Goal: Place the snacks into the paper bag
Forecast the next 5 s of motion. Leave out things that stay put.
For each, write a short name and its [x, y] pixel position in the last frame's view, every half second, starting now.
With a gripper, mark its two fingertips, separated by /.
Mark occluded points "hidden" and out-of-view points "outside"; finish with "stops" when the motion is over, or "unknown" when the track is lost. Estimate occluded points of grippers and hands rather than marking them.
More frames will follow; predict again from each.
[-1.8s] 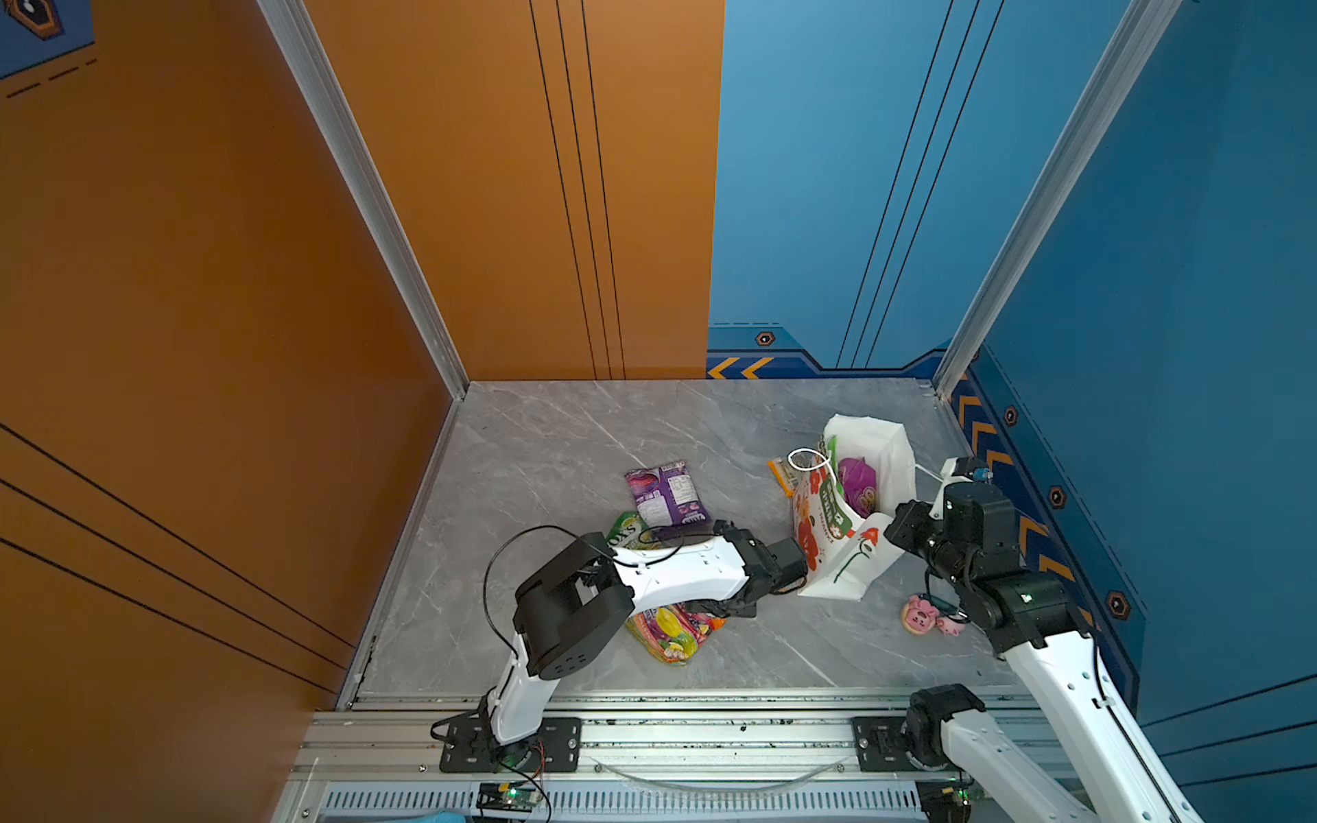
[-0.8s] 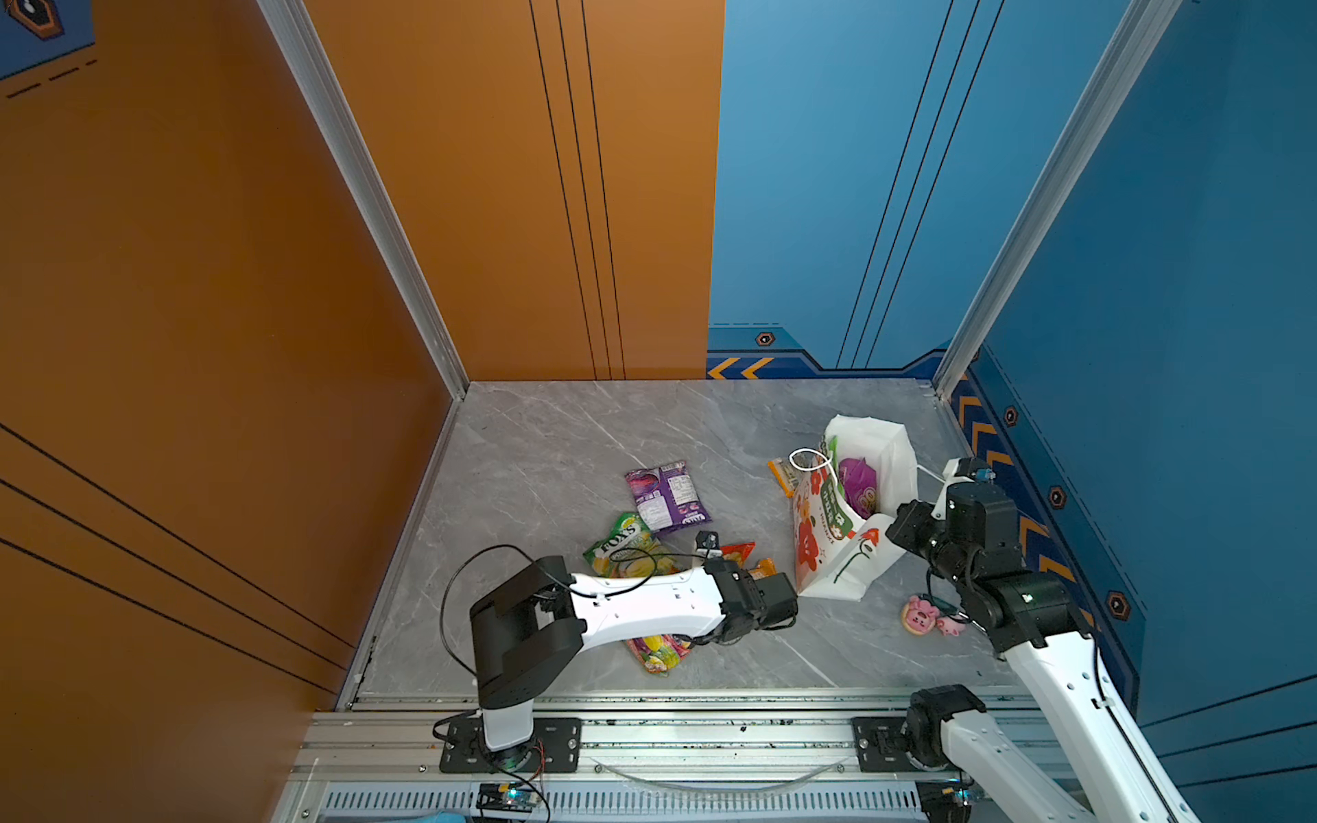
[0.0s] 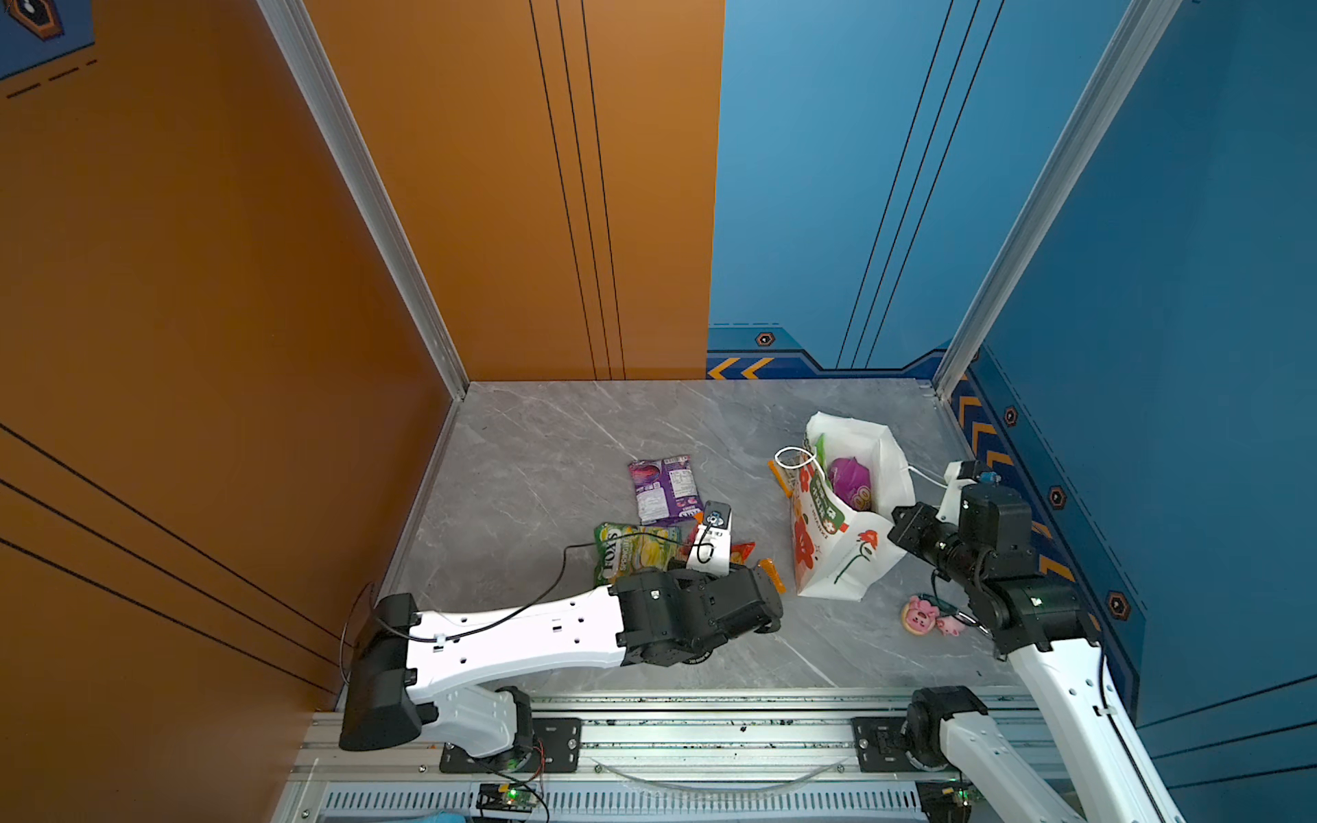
orange snack packet: [694, 568] [718, 539] [732, 460] [813, 446] [846, 445] [852, 446] [846, 453] [836, 464] [828, 473] [858, 467] [866, 473]
white paper bag with flower print: [848, 510] [840, 510] [815, 512] [816, 513] [827, 516] [827, 516] [827, 516] [827, 516] [833, 516] [847, 520] [850, 521]
robot's left gripper: [718, 560]/[718, 560] [716, 514]/[716, 514] [727, 443]/[727, 443] [825, 436]/[825, 436] [852, 435]/[852, 435] [856, 433]/[856, 433] [855, 437]/[855, 437] [845, 440]/[845, 440] [835, 450]/[835, 450] [867, 450]/[867, 450] [885, 464]/[885, 464]
robot's right gripper: [895, 512]/[896, 512] [878, 508]/[879, 509] [852, 505]/[853, 506] [857, 502]/[858, 503] [865, 503]/[866, 503] [867, 504]/[868, 504] [869, 503]/[870, 504] [869, 503]/[870, 504] [878, 504]/[879, 505] [900, 508]/[901, 509] [903, 509]/[904, 510]

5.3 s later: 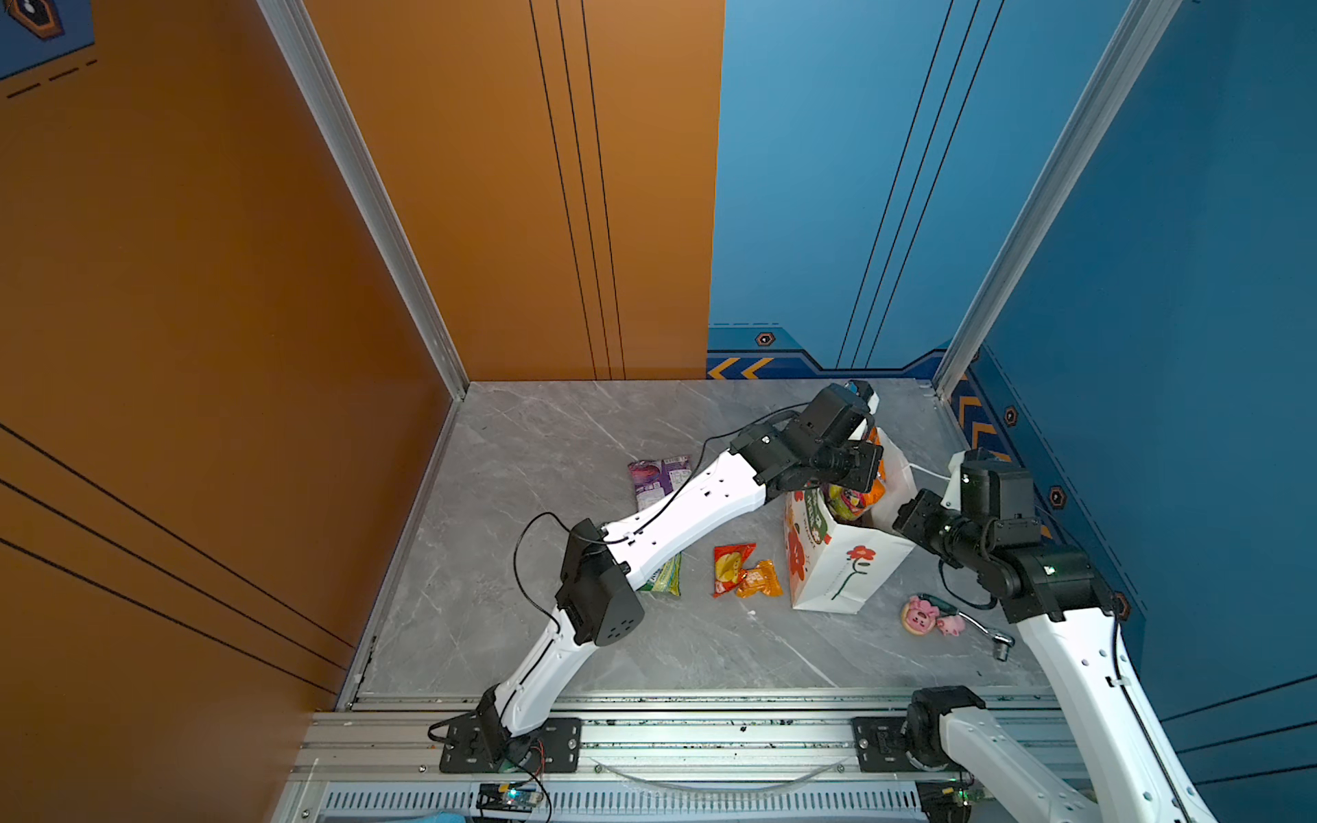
orange snack packet: [858, 477] [850, 477] [866, 477] [852, 494] [844, 498] [837, 496] [836, 496] [862, 490] stops
robot's left gripper: [874, 465]/[874, 465] [841, 455]/[863, 462] [829, 439]/[874, 450] [842, 472]/[888, 478] [832, 476]/[864, 480] [824, 472]/[857, 475] [840, 477]/[840, 477] [879, 467]/[879, 467] [856, 480]/[866, 481] [835, 467]/[879, 476] [787, 457]/[840, 473]
robot's right gripper: [903, 509]/[904, 510] [903, 509]/[904, 510] [902, 509]/[903, 510] [883, 507]/[884, 508] [877, 507]/[878, 507] [872, 506]/[873, 507] [875, 505]/[876, 506] [889, 505]/[890, 505] [886, 505]/[887, 506] [885, 505]/[886, 506] [897, 503]/[898, 504]

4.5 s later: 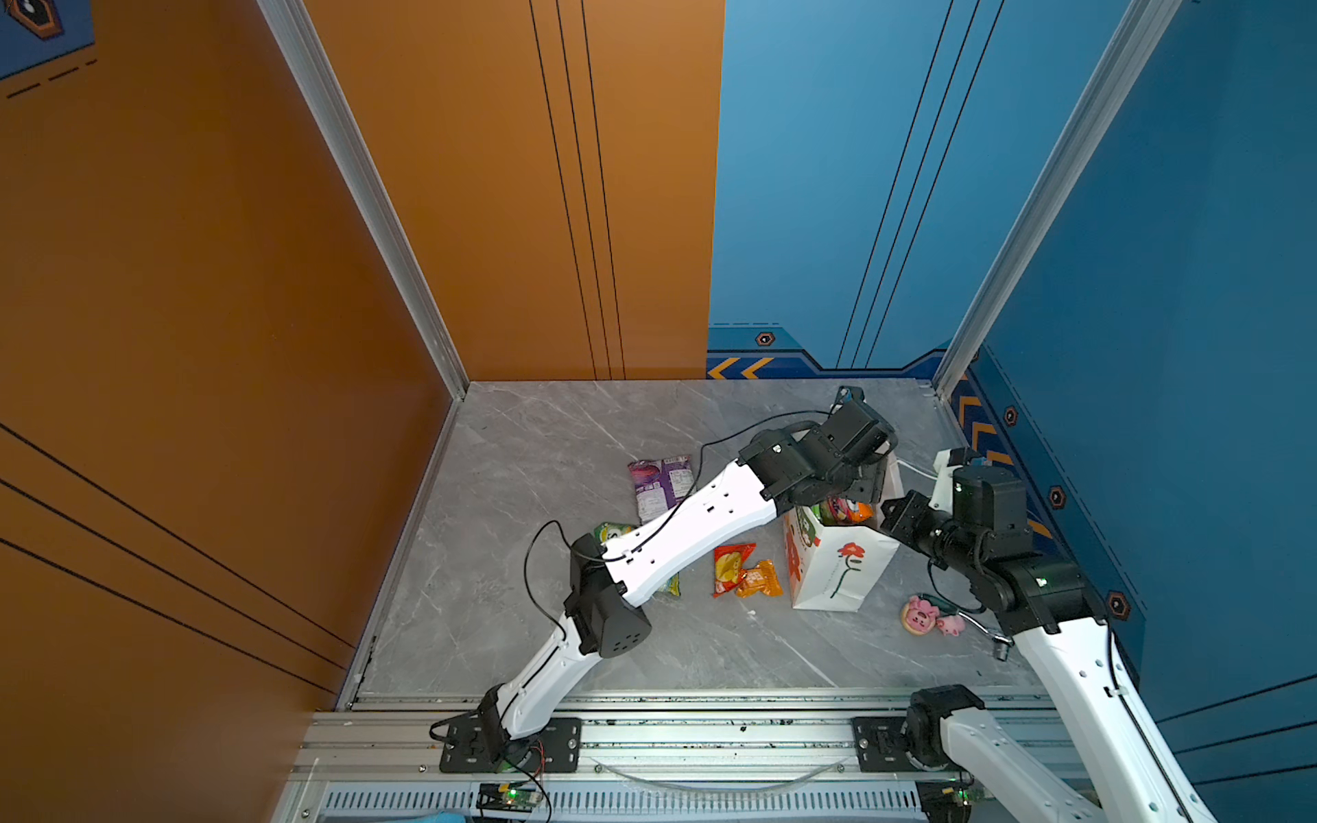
green and yellow snack packet: [638, 560] [638, 560] [638, 560] [638, 560] [638, 559] [638, 558] [639, 558] [641, 555] [637, 543] [623, 533] [629, 505]
robot's left gripper: [835, 467]/[879, 476] [787, 457]/[840, 473] [624, 467]/[672, 460] [579, 528]/[619, 517] [580, 567]/[615, 555] [601, 566]/[618, 560] [613, 564]/[613, 564] [609, 563]/[609, 563] [616, 544]/[616, 544] [621, 541]/[621, 541] [632, 516]/[632, 516]

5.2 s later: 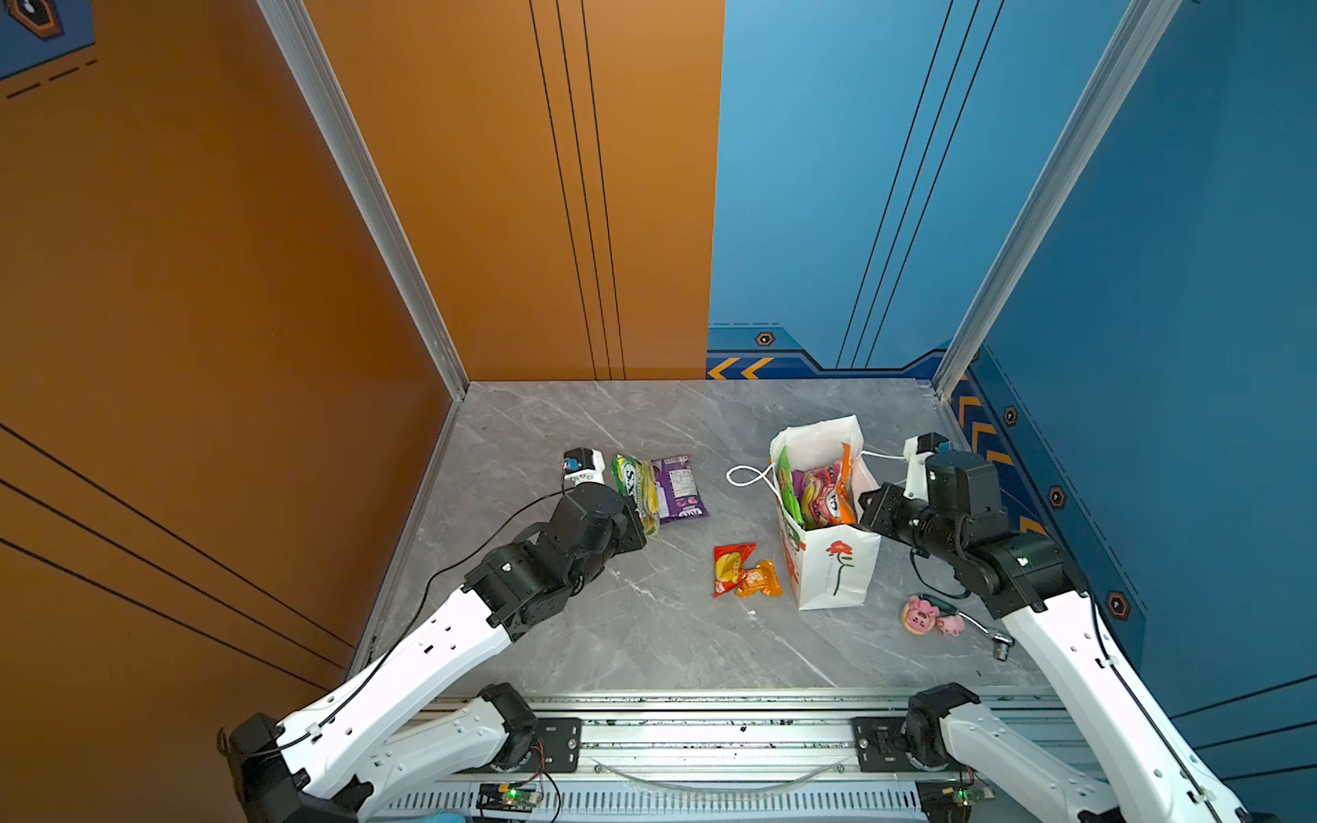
green and yellow snack packet: [632, 494] [653, 451] [703, 413] [769, 398] [818, 425] [828, 444] [828, 467] [826, 488] stops
robot's left gripper: [634, 505]/[634, 505] [654, 463]/[654, 463] [704, 418]/[704, 418] [773, 402]/[773, 402] [822, 443]/[822, 443] [831, 465]/[831, 465] [843, 474]/[843, 474] [846, 473]/[846, 473] [834, 469]/[834, 469] stops

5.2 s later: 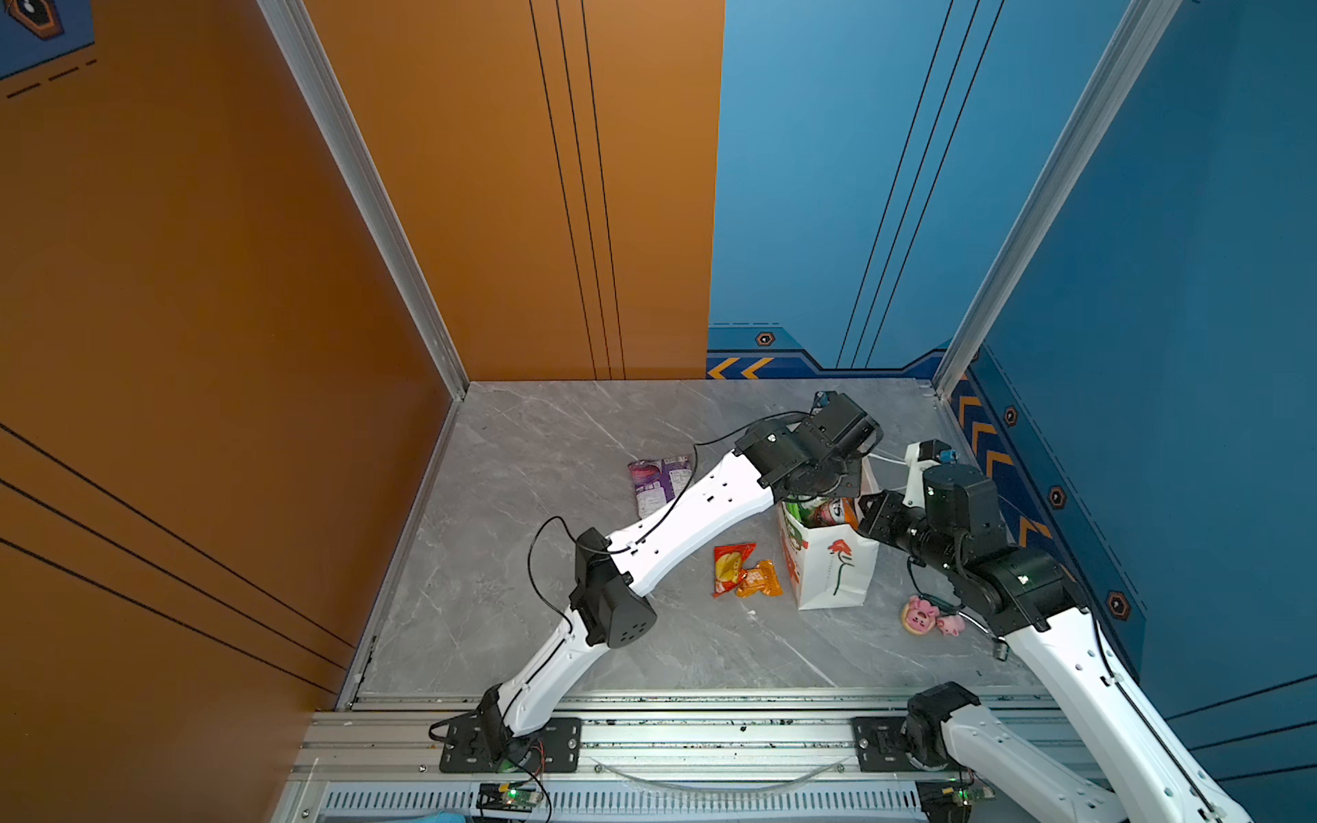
orange snack packet: [833, 500] [840, 499] [856, 494] [860, 494] [866, 494] [875, 501] [885, 512] stops
green and yellow snack packet: [823, 490] [826, 490] [832, 490] [836, 490] [839, 491] [840, 501] [843, 513] [848, 522] [841, 521] stops
white paper bag with flower print: [827, 516] [829, 516] [837, 516] [839, 516] [844, 516] [851, 522] [860, 528] stops
robot's left gripper: [838, 477]/[838, 477] [831, 479]/[846, 480] [824, 472]/[858, 479] [761, 460]/[805, 469] [781, 483]/[793, 485] [842, 498]/[842, 498] [827, 494]/[828, 494] [842, 495]/[846, 495] [823, 476]/[861, 481] [759, 449]/[825, 475] [638, 456]/[689, 489]
robot's right gripper: [862, 501]/[863, 501] [862, 500]/[864, 501] [884, 500]/[885, 500] [883, 500]/[884, 501] [879, 500]/[880, 501] [920, 499]/[921, 500] [915, 511]/[916, 512] [926, 526]/[927, 527] stops

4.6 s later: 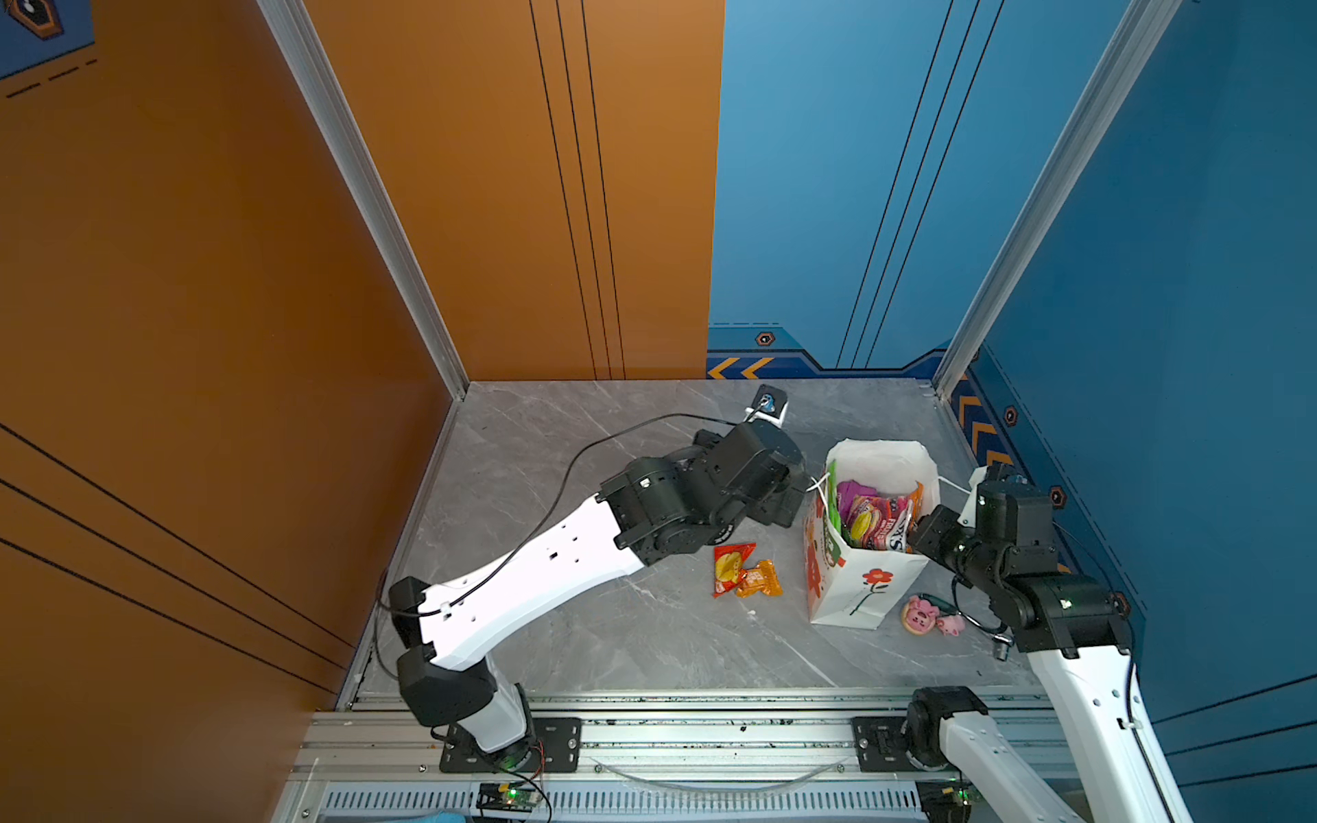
purple snack packet: hidden hidden [665, 490] [665, 490] [665, 490] [656, 484] hidden hidden [658, 508] [671, 508] [698, 488]
robot's left gripper: [730, 448]/[794, 476] [629, 462]/[677, 496] [631, 485]/[662, 528] [657, 508]/[671, 548] [669, 500]/[679, 528] [665, 510]/[666, 511] [660, 502]/[660, 502] [660, 496]/[660, 496] [657, 508]/[657, 508] [672, 517]/[672, 517] [702, 492]/[702, 492]

